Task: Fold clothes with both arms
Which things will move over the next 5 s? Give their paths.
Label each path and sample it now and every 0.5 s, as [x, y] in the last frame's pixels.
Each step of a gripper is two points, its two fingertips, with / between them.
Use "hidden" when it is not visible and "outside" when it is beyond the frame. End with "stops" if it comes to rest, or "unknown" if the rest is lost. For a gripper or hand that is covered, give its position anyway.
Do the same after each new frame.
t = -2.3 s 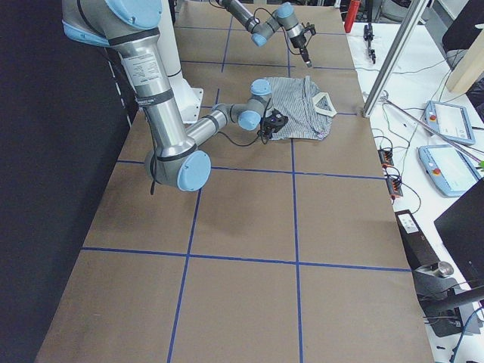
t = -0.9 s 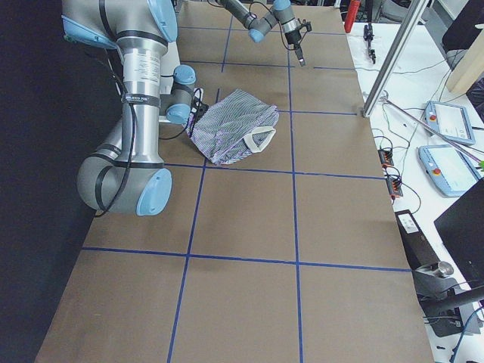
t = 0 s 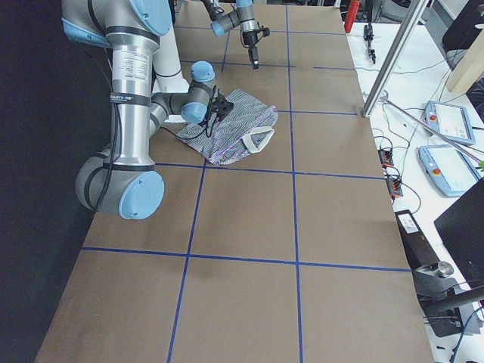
striped polo shirt: [231, 128] [231, 128] [231, 128] [231, 128] [231, 128] [231, 128] [231, 128] [241, 123] [256, 116] [271, 110] [273, 109]
robot's left gripper: [255, 72]/[256, 72] [240, 84]/[241, 86] [238, 87]/[240, 90] [237, 89]/[239, 91] [236, 90]/[238, 92] [237, 91]/[238, 93] [238, 91]/[238, 91] [252, 83]/[252, 83] [287, 81]/[287, 82] [310, 87]/[310, 87] [315, 84]/[315, 85]
robot's right gripper: [221, 113]/[208, 126] [244, 115]/[231, 129] [248, 116]/[235, 130] [250, 116]/[237, 130] [250, 116]/[238, 130] [251, 115]/[238, 129] [251, 116]/[238, 130] [253, 114]/[240, 128] [254, 115]/[241, 129] [256, 115]/[244, 129] [258, 115]/[245, 129]

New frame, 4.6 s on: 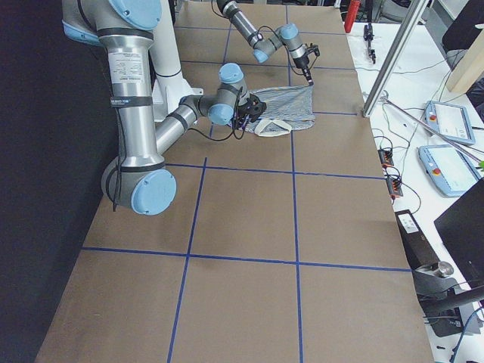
robot's left gripper: [311, 87]/[311, 87] [314, 82]/[314, 84] [291, 75]/[291, 78] [257, 81]/[256, 86] [244, 85]/[242, 91] [240, 87]/[239, 93] [239, 87]/[238, 93] [239, 88]/[237, 94] [238, 87]/[237, 94] [239, 83]/[238, 90] [243, 75]/[242, 82]
robot's right gripper: [257, 115]/[244, 129] [259, 114]/[246, 128] [264, 111]/[252, 125] [267, 111]/[254, 125] stops

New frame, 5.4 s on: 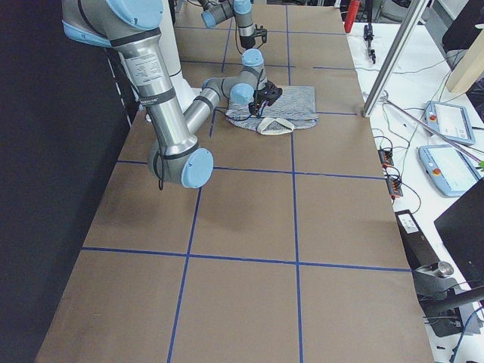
robot's left gripper: [252, 66]/[252, 72] [258, 60]/[258, 65] [259, 60]/[259, 65] [259, 60]/[259, 65] [259, 61]/[259, 66] [259, 61]/[259, 66] [259, 61]/[259, 66] [259, 60]/[259, 65] stops
robot's right gripper: [270, 103]/[258, 116] [256, 100]/[247, 112] [241, 104]/[236, 115] [234, 108]/[232, 118] [232, 111]/[232, 121] [233, 118]/[233, 128] [233, 128]/[236, 137] [241, 118]/[244, 128] [252, 111]/[254, 120] [255, 111]/[256, 120] [257, 114]/[258, 124]

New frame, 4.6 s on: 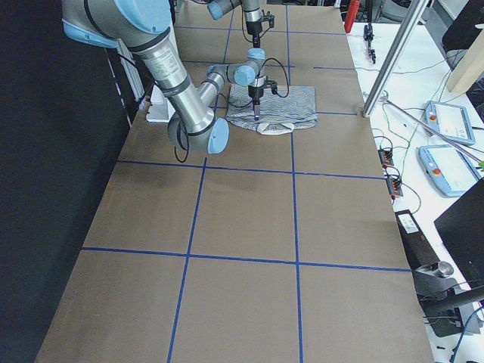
robot's right gripper: [255, 111]/[256, 120] [258, 115]/[259, 124] [259, 125]/[261, 135] [263, 119]/[265, 129] [272, 108]/[274, 117] [276, 111]/[278, 120] [281, 116]/[283, 125] [284, 125]/[287, 134] [277, 115]/[278, 125] [256, 110]/[250, 120] [245, 109]/[236, 118]

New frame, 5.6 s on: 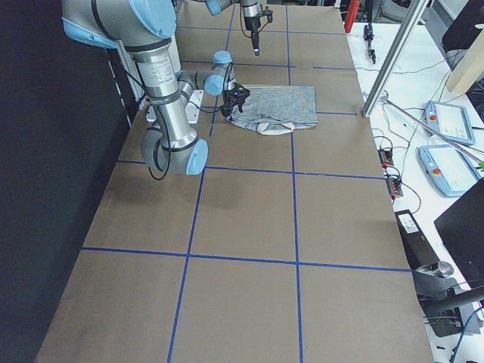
robot's left gripper: [258, 53]/[258, 57] [258, 53]/[258, 58] [258, 53]/[258, 57] [258, 53]/[258, 57] [258, 53]/[258, 57] [257, 53]/[257, 57] [248, 62]/[250, 67] [243, 74]/[245, 79] [238, 80]/[239, 85] [235, 82]/[236, 86] [232, 83]/[233, 87]
robot's right gripper: [241, 113]/[231, 121] [239, 116]/[230, 123] [238, 117]/[230, 123] [237, 119]/[231, 124] [234, 121]/[234, 121] [233, 118]/[233, 118] stops

